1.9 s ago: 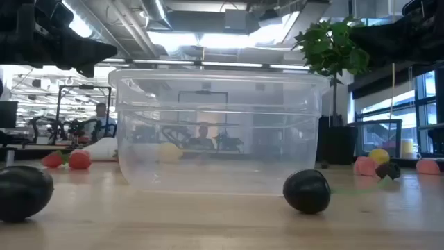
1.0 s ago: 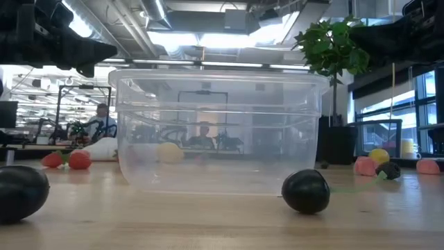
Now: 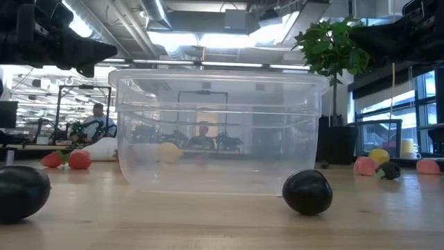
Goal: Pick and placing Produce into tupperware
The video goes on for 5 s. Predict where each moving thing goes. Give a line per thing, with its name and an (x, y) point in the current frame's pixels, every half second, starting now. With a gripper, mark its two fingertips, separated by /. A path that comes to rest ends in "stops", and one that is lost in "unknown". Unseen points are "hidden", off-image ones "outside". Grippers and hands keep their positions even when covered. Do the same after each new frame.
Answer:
robot's left gripper: (116, 51)/(116, 51) (116, 51)/(116, 51) (116, 51)/(116, 51) (116, 51)/(116, 51) (117, 52)/(117, 52) (119, 50)/(119, 50) (117, 37)/(112, 31) (112, 10)/outside outside outside (117, 18)/outside
robot's right gripper: (353, 32)/(350, 34) (353, 32)/(350, 34) (353, 31)/(350, 34) (353, 31)/(350, 34) (353, 31)/(350, 35) (353, 29)/(350, 34) (353, 29)/(350, 33) (353, 30)/(350, 35) (353, 28)/(350, 33) (353, 30)/(350, 34) (351, 43)/(348, 47)

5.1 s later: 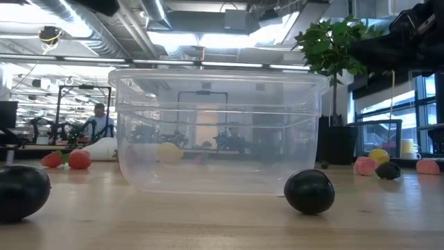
dark cherry with stem: (17, 194) (17, 194) (17, 194) (17, 194) (17, 194) (15, 194) (13, 195) (10, 197) (86, 139) (162, 81) (193, 83)
robot's left gripper: (113, 10)/outside (54, 16)/outside (58, 131)/outside (61, 137)/outside (71, 140)/outside (71, 198)/outside (60, 206)/outside (60, 207)/(18, 223) (99, 50)/(74, 31) (207, 64)/(206, 57) (214, 102)/(213, 96)
robot's right gripper: (350, 47)/(347, 51) (350, 50)/(347, 54) (350, 52)/(347, 55) (350, 54)/(347, 58) (350, 54)/(347, 58) (350, 56)/(347, 60) (350, 57)/(347, 60) (350, 57)/(347, 60) (350, 57)/(347, 60) (350, 57)/(347, 61) (350, 65)/(347, 68)

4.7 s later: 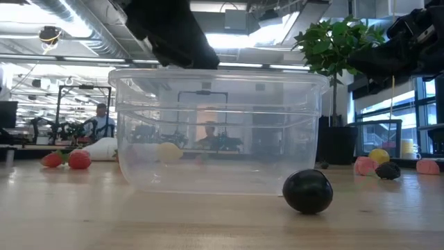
dark cherry with stem: (193, 58) (194, 99) (194, 140) (195, 172) stops
robot's left gripper: (215, 75)/(215, 67) (210, 123)/(208, 119) (212, 86)/(210, 78) outside (143, 47)/(137, 40) (146, 58)/(142, 53) (143, 68)/(140, 65) (142, 67)/(141, 66) (142, 67)/(142, 66) (143, 69)/(140, 66) (140, 79)/(135, 74)
robot's right gripper: (350, 59)/(347, 62) (350, 65)/(347, 68) (350, 55)/(347, 59) (366, 3)/(361, 8) (321, 32)/(318, 35) outside/(331, 5) (364, 54)/(357, 58) (372, 57)/(361, 62) (388, 44)/(344, 67) outside/(327, 15) outside/(329, 55)

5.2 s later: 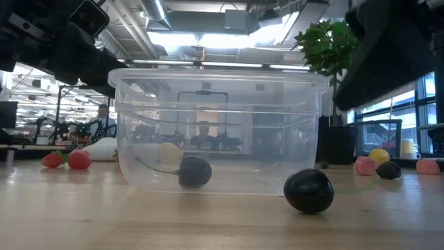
dark cherry with stem: (309, 191) (308, 191) (308, 191) (307, 191) (308, 191) (308, 191) (307, 191) (307, 191) (277, 153) (246, 115) (235, 119)
robot's left gripper: (136, 78)/(129, 73) (133, 79)/(123, 72) (131, 88)/(119, 81) (129, 88)/(120, 83) (128, 88)/(121, 84) (127, 87)/(122, 84) (126, 86)/(124, 85) (125, 86)/(125, 86) (126, 89)/(122, 87) (125, 96)/(118, 92) (125, 98)/(116, 93)
robot's right gripper: outside/(343, 112) (442, 183)/(349, 150) (390, 188)/(338, 162) (401, 234)/(343, 193) (396, 233)/(340, 193) (383, 224)/(346, 198) (370, 215)/(354, 204) (368, 214)/(367, 213) outside (259, 92)/(259, 92) (266, 114)/(266, 114)

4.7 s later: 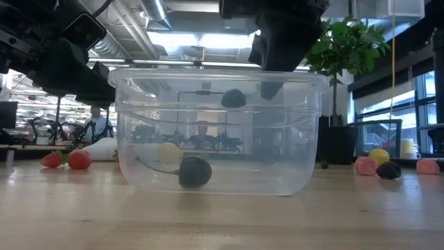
dark cherry with stem: (234, 99) (236, 132) (238, 164) (238, 170) (241, 170) (233, 171) (234, 171) (232, 171) stops
robot's left gripper: (125, 98)/(117, 94) (125, 98)/(115, 93) (124, 98)/(114, 92) (123, 97)/(116, 93) (122, 97)/(113, 92) (123, 98)/(112, 91) (128, 93)/(115, 84) (129, 90)/(114, 84) (131, 100)/(104, 91) (120, 93)/(79, 69) (106, 126)/(84, 122)
robot's right gripper: (268, 99)/(268, 99) (260, 124)/(260, 124) (248, 116)/(246, 118) (246, 47)/(239, 68) outside outside/(350, 3) (349, 43)/(342, 48) (337, 95)/(332, 100) (335, 88)/(328, 96) (334, 87)/(328, 95) (334, 86)/(327, 93)

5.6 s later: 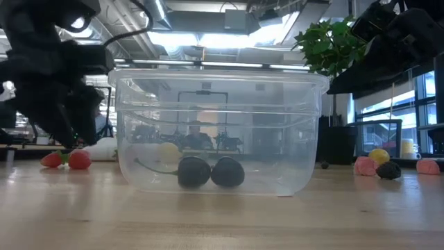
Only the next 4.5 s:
dark cherry with stem: (194, 172) (194, 172) (194, 172) (194, 172) (194, 172) (194, 172) (185, 172) (165, 170) (149, 170) (150, 170)
dark cherry with stem: (228, 172) (227, 172) (227, 172) (227, 172) (227, 172) (227, 172) (221, 172) (205, 171) (190, 170) (188, 171)
round red berry: (79, 160) (79, 160) (79, 161) (78, 159) (115, 98) (164, 55) (180, 100) (180, 139) (191, 162) (195, 163)
clear plastic container: (218, 131) (218, 131) (218, 131) (218, 131) (218, 131) (218, 131) (205, 131) (182, 131) (174, 131) (174, 131)
robot's left gripper: (94, 144)/(73, 147) (89, 163)/(66, 170) (88, 163)/(75, 168) (84, 165)/(78, 167) (124, 90)/(117, 87) (178, 48)/(171, 44) (191, 103)/(183, 101) (182, 132)/(171, 132) (184, 108)/(164, 105) (145, 61)/(138, 57)

